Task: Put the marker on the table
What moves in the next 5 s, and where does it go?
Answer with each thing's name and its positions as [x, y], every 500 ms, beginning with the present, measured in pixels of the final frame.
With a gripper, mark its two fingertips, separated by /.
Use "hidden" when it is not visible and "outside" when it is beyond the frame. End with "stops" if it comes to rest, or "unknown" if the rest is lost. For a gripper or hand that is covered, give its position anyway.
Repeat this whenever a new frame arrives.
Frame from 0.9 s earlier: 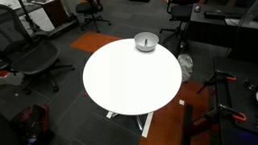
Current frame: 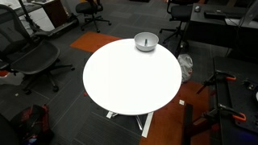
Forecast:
gripper: outside outside [161, 10]/[146, 9] [157, 21]/[143, 20] [154, 26]/[140, 25] [154, 30]/[141, 29] [153, 34]/[141, 34] [152, 37]/[140, 37] [152, 40]/[140, 41] [150, 43]/[142, 44] [147, 44]/[144, 45]

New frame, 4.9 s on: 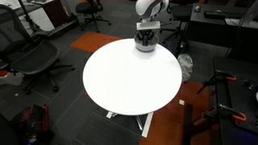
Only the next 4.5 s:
marker with teal cap: [146, 43] [143, 41] [143, 42] [144, 44] [145, 47] [154, 58] [159, 64] [157, 66] [154, 67] [157, 67]
gripper: [147, 44]/[144, 45] [144, 42]/[142, 42] [140, 31]/[137, 31] [138, 34]/[135, 35] [145, 46]/[143, 46] [153, 55]/[151, 56] [159, 61]/[156, 61] [159, 61]/[154, 61] [162, 54]/[149, 56] [166, 43]/[151, 44]

